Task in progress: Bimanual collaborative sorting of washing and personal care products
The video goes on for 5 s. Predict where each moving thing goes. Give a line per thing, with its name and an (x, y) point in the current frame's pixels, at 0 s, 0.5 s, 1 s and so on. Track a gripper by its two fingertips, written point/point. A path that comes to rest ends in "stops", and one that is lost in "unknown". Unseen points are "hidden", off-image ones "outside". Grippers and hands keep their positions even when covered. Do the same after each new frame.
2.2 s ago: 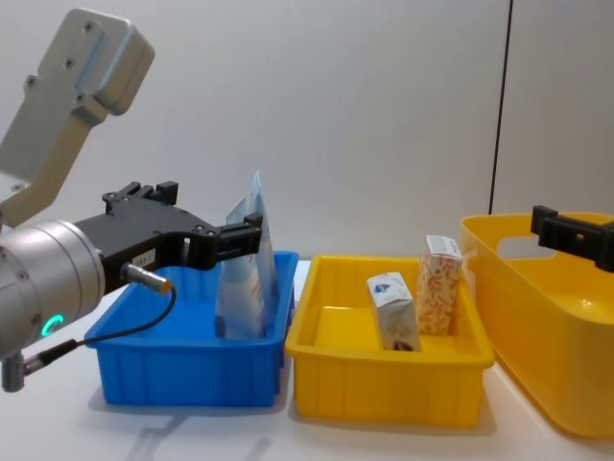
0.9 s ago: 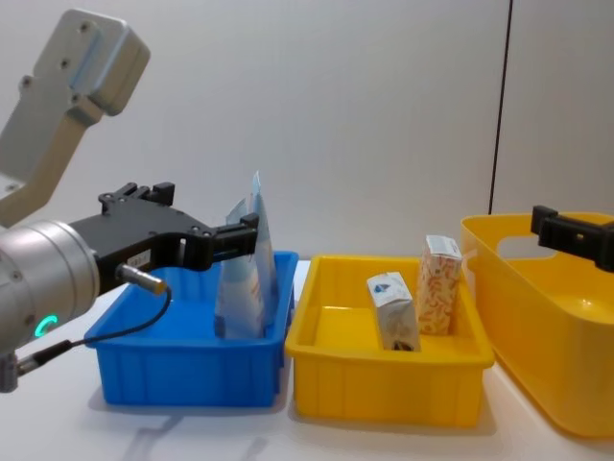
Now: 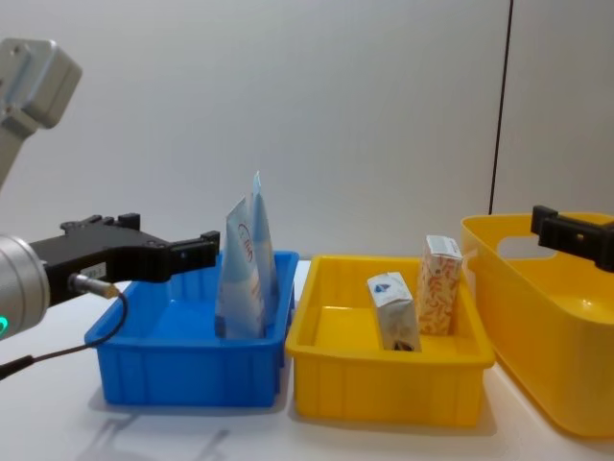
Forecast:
light blue facial cleanser tube: (240, 279) (240, 279) (240, 279) (240, 279) (243, 279) (241, 268) (232, 231) (247, 177) (290, 156) (327, 160) (358, 162)
left gripper: (214, 246)/(132, 224) (237, 257)/(164, 241) (253, 260)/(188, 248) (269, 262)/(213, 255) (271, 264)/(240, 259) (260, 249)/(245, 246) (249, 205)/(236, 203) (265, 145)/(252, 145) (308, 121)/(293, 123) (343, 122)/(328, 124) (373, 122)/(357, 125)
right gripper: (537, 221)/(612, 200) (537, 221)/(612, 200) (537, 221)/(612, 200) (537, 221)/(612, 200) (537, 221)/(612, 200) (537, 221)/(612, 200) (537, 221)/(612, 200) (537, 221)/(612, 200) (533, 219)/(612, 199) (523, 215)/(606, 198) (503, 208)/(590, 194)

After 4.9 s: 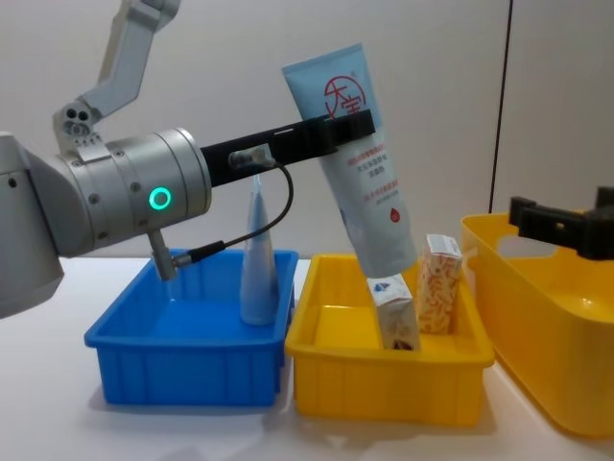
light blue facial cleanser tube: (357, 162) (361, 163) (363, 163) (364, 163) (360, 165) (356, 171) (380, 165) (422, 151) (523, 90) hidden hidden
left gripper: (371, 122)/(356, 125) (376, 123)/(361, 125) (377, 123)/(362, 126) (378, 123)/(363, 126) (378, 123)/(363, 126) (383, 121)/(357, 127) (392, 118)/(347, 130) (401, 115)/(338, 133) stops
right gripper: (514, 212)/(602, 197) (455, 203)/(537, 187) (399, 215)/(475, 192) (349, 234)/(421, 205) (342, 231)/(390, 210) (343, 231)/(372, 216) (367, 219)/(394, 206) (407, 199)/(433, 187) (507, 139)/(531, 133) outside outside

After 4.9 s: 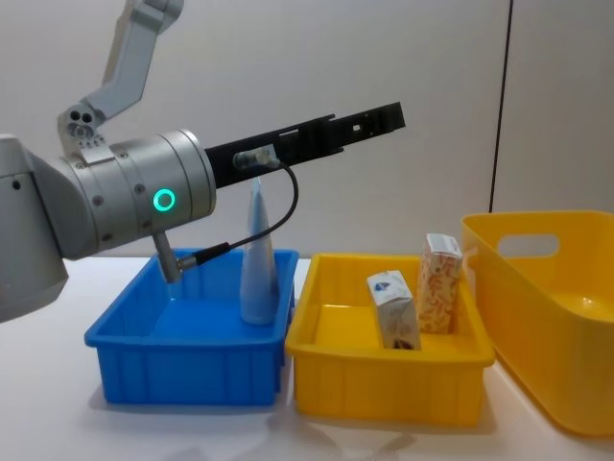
light blue facial cleanser tube: hidden hidden (612, 206) (587, 325) (586, 328) (581, 326) stops
left gripper: (401, 115)/(338, 133) (401, 115)/(338, 133) (401, 115)/(338, 133) (401, 115)/(338, 133) (401, 115)/(338, 133) (398, 119)/(334, 135) (384, 140)/(316, 149) (370, 160)/(298, 163) (322, 206)/(246, 190) (275, 229)/(193, 196) (265, 230)/(181, 194)
right gripper: outside outside outside (604, 269)/(612, 255) (593, 250)/(612, 235) (574, 199)/(612, 189) (562, 193)/(612, 183) (551, 187)/(612, 178) (537, 218)/(612, 198) (537, 221)/(612, 200) (522, 225)/(605, 207)

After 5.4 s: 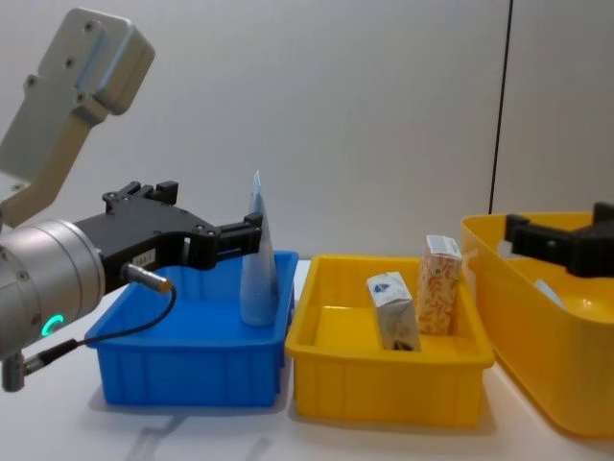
small white carton with blue logo: (395, 319) (395, 319) (395, 319) (395, 319) (395, 319) (395, 319) (395, 319) (395, 319) (393, 319) (394, 298) (405, 211)
right gripper: (509, 229)/(599, 213) (448, 268)/(532, 245) (400, 295)/(481, 268) (373, 303)/(456, 276) (355, 310)/(436, 281) (355, 316)/(435, 287) (354, 323)/(433, 292) (357, 327)/(428, 298) (372, 323)/(409, 306) (377, 295)/(413, 282) (392, 199)/(427, 190)

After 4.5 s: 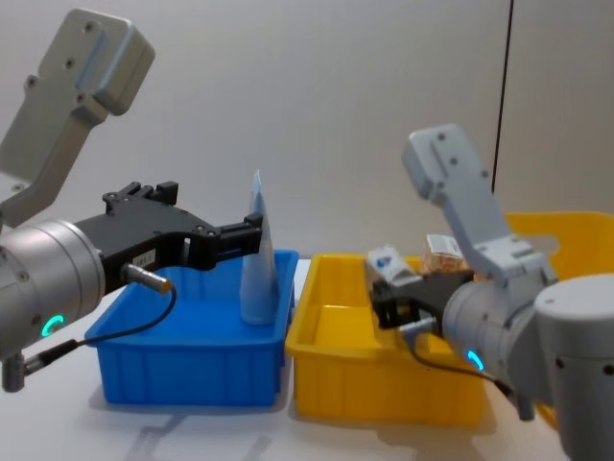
small white carton with blue logo: (394, 298) (405, 211) hidden hidden hidden hidden (612, 311) hidden hidden hidden hidden
right gripper: (377, 295)/(413, 282) (392, 199)/(427, 190) outside outside outside outside outside outside (596, 258)/(612, 242) (601, 184)/(612, 173) (610, 132)/(612, 125)

